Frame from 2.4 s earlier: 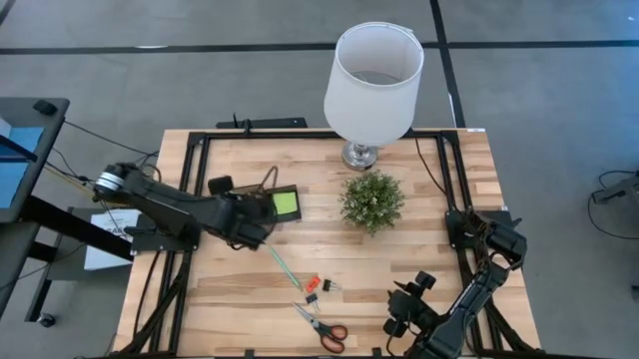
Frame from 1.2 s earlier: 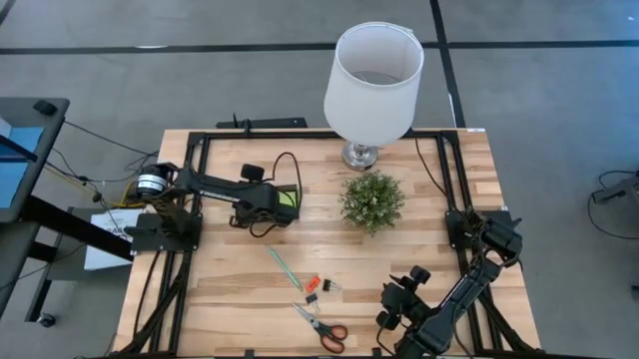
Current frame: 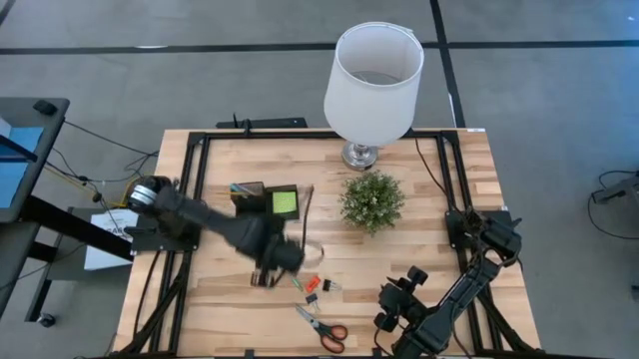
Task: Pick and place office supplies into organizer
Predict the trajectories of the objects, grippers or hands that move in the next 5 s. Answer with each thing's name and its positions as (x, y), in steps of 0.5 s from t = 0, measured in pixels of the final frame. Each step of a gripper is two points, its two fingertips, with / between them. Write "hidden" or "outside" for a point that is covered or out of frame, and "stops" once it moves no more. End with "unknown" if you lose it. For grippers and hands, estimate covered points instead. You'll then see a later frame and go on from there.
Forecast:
robot's left gripper: (276, 247)/(274, 258) (304, 280)/(300, 291) (306, 282)/(302, 293) (305, 287)/(301, 297) (306, 286)/(302, 296) (303, 286)/(300, 296) (300, 286)/(299, 288) (302, 282)/(300, 288) (298, 280)/(297, 286) (299, 282)/(299, 283) (304, 283)/(304, 284)
robot's right gripper: (383, 285)/(388, 278) (383, 287)/(387, 280) (381, 285)/(386, 278) (378, 286)/(383, 279) (378, 286)/(382, 279) (378, 287)/(382, 280) (378, 287)/(382, 280) (378, 287)/(382, 280) (378, 287)/(382, 280) (378, 287)/(382, 280) (349, 280)/(354, 273)

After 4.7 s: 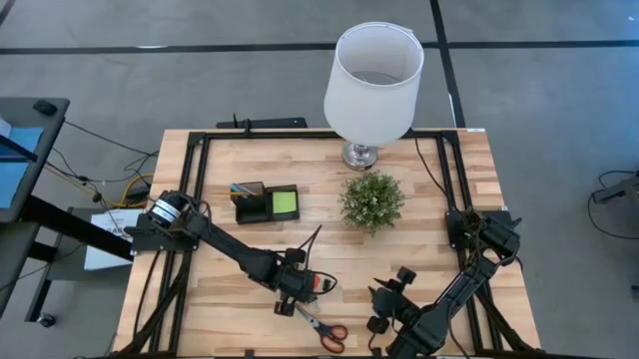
green pen: hidden hidden hidden (268, 226) (267, 224) (265, 224) (264, 224) (268, 229) (276, 236) (281, 243) (282, 244)
robot's left gripper: (301, 284)/(301, 284) (301, 272)/(301, 272) (288, 240)/(288, 240) (237, 195)/(237, 195) (251, 225)/(251, 226) (248, 220)/(250, 225) (246, 223)/(249, 227) (257, 229)/(259, 233) (263, 247)/(265, 252) (272, 245)/(275, 250) (270, 248)/(273, 253)
robot's right gripper: (371, 286)/(375, 278) (344, 273)/(350, 265) (345, 270)/(350, 263) (365, 279)/(371, 270) (359, 260)/(364, 253) (328, 273)/(332, 265) (324, 267)/(328, 259) (326, 271)/(329, 263) (329, 280)/(333, 272) (331, 284)/(334, 275) (333, 285)/(336, 276)

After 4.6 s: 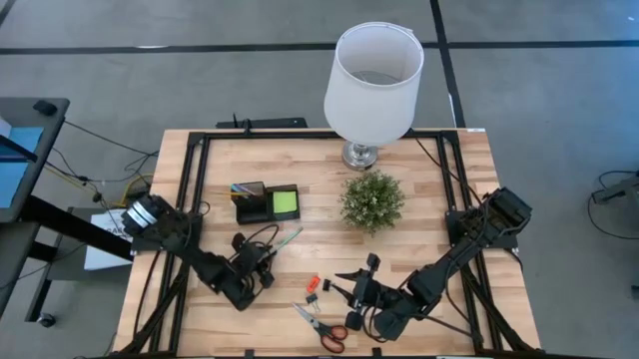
green pen: (282, 244) (282, 244) (281, 245) (288, 250) (292, 253) (292, 253) (293, 253) (292, 253) (259, 239) hidden hidden
robot's left gripper: (271, 246)/(275, 251) (270, 249)/(274, 254) (271, 252)/(275, 257) (277, 257)/(281, 261) (277, 258)/(282, 262) (277, 260)/(280, 262) (278, 258)/(280, 262) (280, 265)/(281, 265) (256, 247)/(256, 247) (242, 219)/(242, 220) (237, 197)/(237, 197)
robot's right gripper: (332, 285)/(335, 276) (334, 285)/(337, 276) (331, 275)/(335, 266) (327, 265)/(331, 257) (329, 269)/(332, 261) (332, 277)/(335, 269) (331, 277)/(334, 268) (331, 276)/(334, 267) (333, 279)/(335, 270) (335, 278)/(337, 269) (337, 283)/(340, 274)

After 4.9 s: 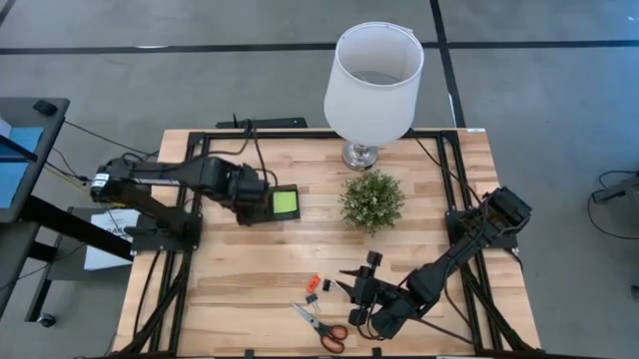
robot's left gripper: (239, 199)/(239, 199) (228, 198)/(228, 199) (228, 196)/(228, 196) (231, 177)/(234, 184) (233, 173)/(237, 180) (260, 200)/(262, 207) (294, 266)/(294, 274) (285, 272)/(285, 279) stops
robot's right gripper: (337, 281)/(339, 272) (340, 286)/(342, 277) (340, 285)/(343, 277) (341, 283)/(343, 274) (337, 266)/(341, 258) (339, 280)/(343, 271) (335, 287)/(338, 279) (330, 284)/(331, 275) (326, 289)/(328, 273) (325, 285)/(328, 272) (325, 291)/(328, 277)

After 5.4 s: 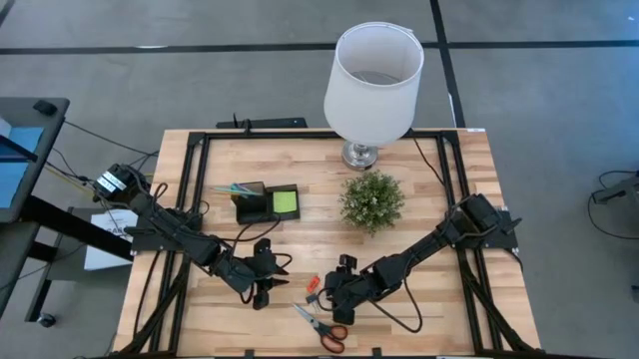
robot's left gripper: (289, 275)/(289, 282) (290, 276)/(290, 283) (291, 276)/(291, 282) (302, 279)/(301, 287) (270, 238)/(269, 247) (255, 227)/(254, 236) (259, 234)/(259, 243) (256, 240)/(256, 249) (250, 238)/(249, 248) (242, 225)/(242, 235) (239, 222)/(238, 232)
robot's right gripper: (327, 299)/(328, 284) (328, 297)/(330, 282) (328, 297)/(330, 282) (328, 297)/(330, 282) (324, 298)/(326, 284) (331, 300)/(333, 287) (335, 303)/(337, 290) (334, 297)/(336, 288) (316, 269)/(318, 260) (264, 226)/(267, 217) (245, 214)/(249, 206)

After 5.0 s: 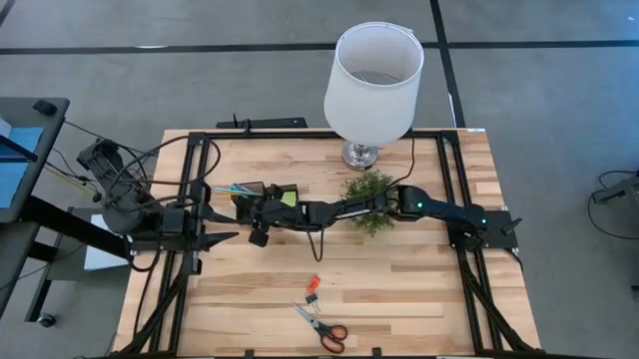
robot's left gripper: (239, 222)/(238, 232) (241, 225)/(240, 235) (241, 226)/(240, 235) (246, 236)/(245, 245) (256, 248)/(255, 257) (256, 248)/(255, 257) (251, 256)/(249, 265) stops
robot's right gripper: (245, 214)/(249, 206) (248, 212)/(254, 198) (269, 245)/(272, 231) (314, 285)/(310, 272) (327, 292)/(320, 280) (315, 292)/(307, 281) (319, 290)/(311, 280) (317, 288)/(313, 281) (317, 292)/(314, 286) (311, 292)/(308, 285) (300, 287)/(297, 277)

